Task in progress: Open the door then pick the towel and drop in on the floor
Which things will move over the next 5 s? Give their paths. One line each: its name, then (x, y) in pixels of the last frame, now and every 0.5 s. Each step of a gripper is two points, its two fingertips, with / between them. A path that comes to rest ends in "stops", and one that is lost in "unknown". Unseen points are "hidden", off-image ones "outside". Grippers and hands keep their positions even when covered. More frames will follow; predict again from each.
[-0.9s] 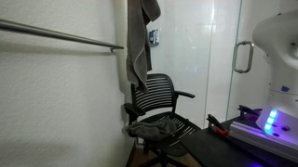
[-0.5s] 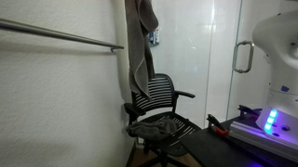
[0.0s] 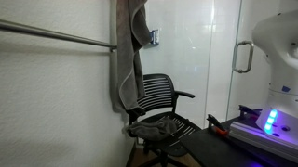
gray bath towel: (131, 51) (127, 55) (122, 59) (119, 68) (121, 83) (126, 92) (131, 97) (139, 103) (146, 108) (153, 116) (156, 143)
gripper: outside outside outside outside outside (131, 16)/(131, 16) (135, 21)/(135, 21) (155, 27)/(155, 27) (175, 45)/(176, 45) (193, 57)/(195, 56) (188, 56)/(192, 53)

